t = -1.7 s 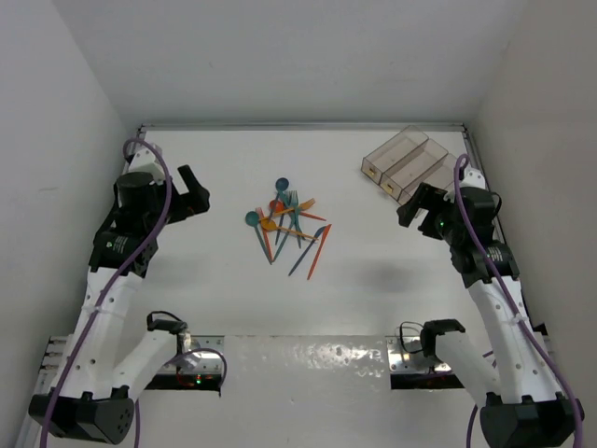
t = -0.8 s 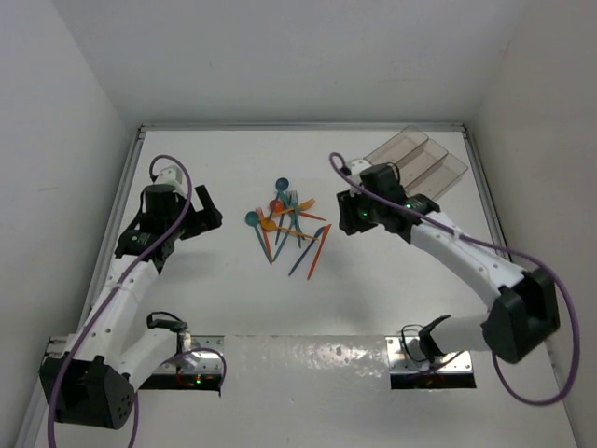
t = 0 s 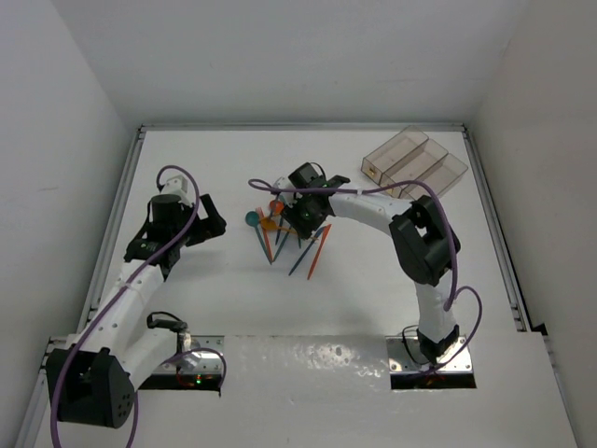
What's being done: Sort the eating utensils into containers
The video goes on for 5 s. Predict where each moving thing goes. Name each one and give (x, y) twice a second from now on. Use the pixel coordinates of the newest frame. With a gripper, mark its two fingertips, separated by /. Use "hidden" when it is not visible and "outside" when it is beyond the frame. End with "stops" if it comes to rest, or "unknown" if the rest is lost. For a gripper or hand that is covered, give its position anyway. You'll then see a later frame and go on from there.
yellow spoon: (285, 230) (289, 227) (288, 228) (286, 230) (285, 231) (287, 222) (330, 182) (384, 146) (392, 147) (395, 154) (395, 156)
robot's left gripper: (194, 231)/(224, 222) (194, 231)/(224, 222) (194, 231)/(224, 222) (194, 231)/(224, 222) (194, 232)/(224, 222) (194, 232)/(224, 223) (193, 233)/(224, 223) (194, 235)/(224, 225) (194, 238)/(225, 228) (200, 241)/(226, 232) (224, 239)/(246, 230)
robot's right gripper: (302, 236)/(310, 226) (305, 237)/(308, 234) (307, 239)/(308, 238) (300, 233)/(306, 227) (290, 240)/(295, 234) (293, 239)/(294, 238) (324, 185)/(325, 184) (388, 140)/(389, 141) (390, 153)/(391, 154) (385, 152)/(395, 161) (377, 147)/(393, 153)

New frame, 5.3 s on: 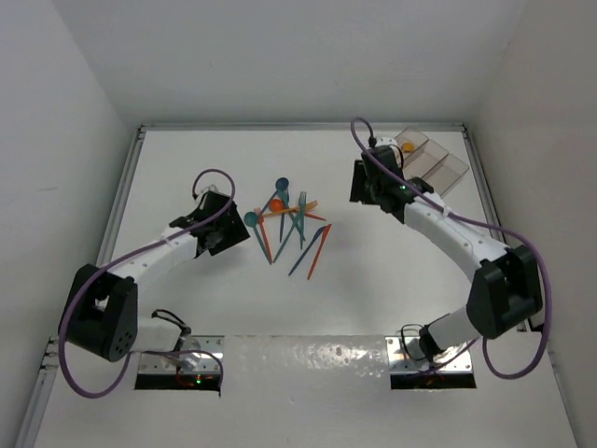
teal spoon: (258, 233) (258, 233) (260, 235) (261, 235) (256, 236) (250, 231) (281, 198) (293, 199) (293, 201) (351, 160) (384, 145)
robot's left gripper: (229, 245)/(246, 236) (244, 236)/(256, 231) (247, 239)/(258, 234) (250, 235)/(260, 229) (253, 235)/(255, 234) (246, 224)/(248, 223) (279, 198)/(280, 197) (292, 193)/(293, 192) (292, 195)/(294, 194) (265, 200)/(291, 192) (253, 212)/(280, 206)
robot's right gripper: (356, 191)/(373, 193) (373, 224)/(391, 225) (376, 239)/(393, 240) (377, 243)/(394, 244) (377, 246)/(393, 246) (361, 252)/(381, 251) (310, 227)/(328, 222) (292, 216)/(304, 214) (294, 211)/(295, 211) (341, 179)/(341, 179) (386, 143)/(387, 144)

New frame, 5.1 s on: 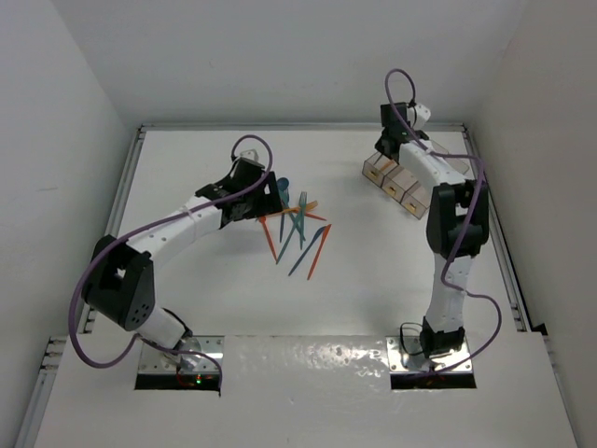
teal spoon: (389, 143) (396, 156) (396, 163) stops
dark blue spoon: (272, 199) (272, 199) (272, 199) (272, 199) (272, 199) (272, 199) (272, 198) (265, 173) (281, 168) (300, 172) (306, 169)
robot's left gripper: (253, 212)/(279, 206) (252, 214)/(278, 209) (255, 216)/(275, 213) (255, 192)/(268, 192) (265, 190)/(275, 191) (271, 196)/(278, 197) (275, 197)/(276, 197) (260, 172)/(262, 172) (284, 170)/(285, 169) (302, 169)/(304, 169) (298, 170)/(303, 168)
robot's right gripper: (389, 149)/(389, 149) (397, 156)/(398, 156) (389, 157)/(395, 162) (393, 149)/(403, 156) (381, 170)/(393, 175) (376, 186)/(387, 191) (375, 187)/(386, 192) (354, 190)/(370, 193) (307, 184)/(324, 184) (290, 186)/(303, 185) (298, 188)/(299, 188)

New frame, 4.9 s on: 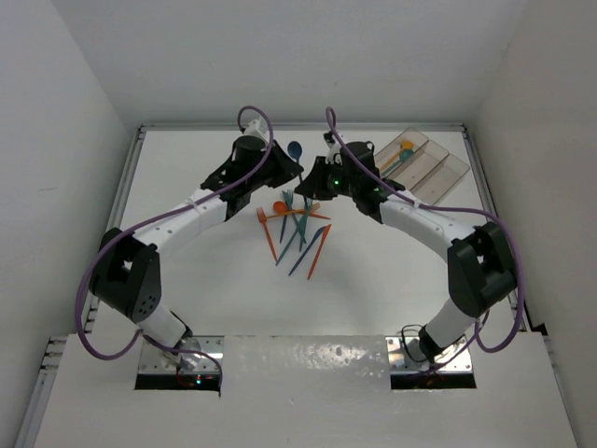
dark blue spoon: (299, 172) (365, 149) hidden hidden (396, 162) hidden (396, 162) stops
orange spoon: (298, 212) (298, 212) (298, 212) (298, 212) (298, 212) (298, 212) (298, 212) (295, 208) (285, 198) (271, 188) (277, 173)
dark blue fork: (285, 215) (285, 215) (285, 215) (285, 215) (285, 215) (285, 215) (285, 215) (283, 212) (275, 203) (287, 208) (300, 216)
teal fork: (305, 220) (305, 220) (305, 220) (305, 220) (305, 220) (305, 220) (305, 220) (306, 221) (307, 223) (314, 231) (316, 233)
yellow knife: (294, 212) (294, 212) (294, 212) (294, 212) (294, 212) (294, 212) (294, 212) (294, 212) (295, 214) (304, 222) (307, 224)
teal knife: (294, 217) (294, 217) (294, 217) (294, 217) (294, 217) (294, 217) (294, 217) (294, 216) (296, 215) (310, 217) (314, 217)
robot's left gripper: (300, 169)/(303, 168) (258, 186)/(284, 175) (245, 204)/(273, 195) (244, 207)/(272, 198) (251, 211)/(273, 206) (262, 204)/(276, 201) (269, 199)/(278, 198) (274, 207)/(278, 207) (274, 198)/(275, 198) (250, 179)/(251, 179) (248, 165)/(250, 165)
robot's right gripper: (297, 188)/(298, 188) (358, 163)/(359, 164) (388, 150)/(389, 150) (393, 163)/(395, 164) (390, 158)/(399, 164) (349, 177)/(360, 177) (347, 195)/(358, 193) (347, 196)/(358, 195) (346, 198)/(357, 197) (342, 199)/(352, 197) (323, 203)/(339, 196)

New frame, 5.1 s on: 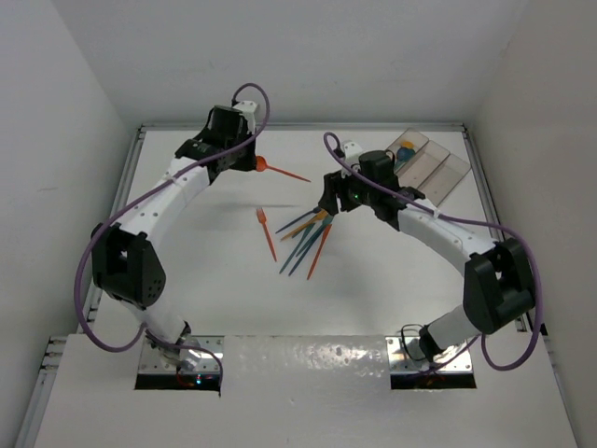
orange spoon: (279, 171) (300, 189) (316, 182) (340, 162) hidden hidden (398, 163) (400, 165) (400, 165) hidden (400, 165)
orange fork: (267, 232) (267, 232) (267, 232) (267, 232) (267, 232) (267, 232) (267, 232) (267, 232) (267, 232) (267, 231) (270, 219)
robot's left gripper: (256, 162)/(257, 162) (279, 176)/(280, 176) (286, 172)/(289, 174) (243, 190)/(270, 188) (233, 211)/(260, 205) (233, 215)/(260, 208) (236, 218)/(261, 211) (249, 224)/(269, 219) (258, 231)/(272, 227) (264, 222)/(265, 222) (269, 205)/(270, 205)
robot's right gripper: (320, 202)/(337, 194) (310, 199)/(324, 187) (308, 201)/(309, 200) (357, 161)/(358, 161) (397, 151)/(398, 152) (394, 162)/(396, 163) (394, 159)/(401, 164) (394, 150)/(406, 156) (374, 172)/(388, 175) (366, 188)/(380, 190) (318, 200)/(336, 198)

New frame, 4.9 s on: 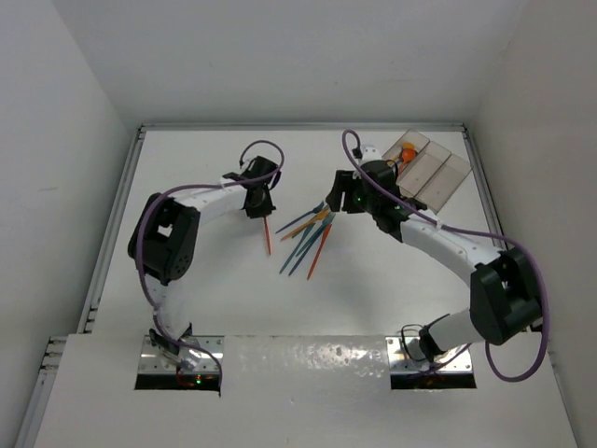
orange fork: (266, 225) (288, 191) (295, 195) (310, 189) hidden (417, 171) (418, 178) (418, 178) hidden (418, 178) (418, 178)
dark blue fork: (301, 217) (301, 217) (301, 217) (301, 217) (301, 217) (301, 217) (301, 217) (301, 217) (299, 214) (298, 208) (318, 187)
robot's left gripper: (264, 215)/(266, 214) (288, 180)/(290, 180) (294, 184)/(296, 184) (275, 192)/(298, 184) (258, 207)/(284, 200) (257, 211)/(281, 207) (269, 214)/(287, 215) (291, 215)/(301, 218) (296, 220)/(297, 220) (296, 212)/(297, 213) (318, 195)/(319, 195)
robot's right gripper: (327, 198)/(346, 197) (295, 208)/(308, 205) (290, 204)/(295, 203) (321, 195)/(322, 195) (409, 159)/(410, 160) (417, 173)/(419, 173) (414, 170)/(426, 177) (399, 171)/(414, 177) (382, 182)/(397, 187) (351, 187)/(367, 191) (332, 173)/(346, 178)

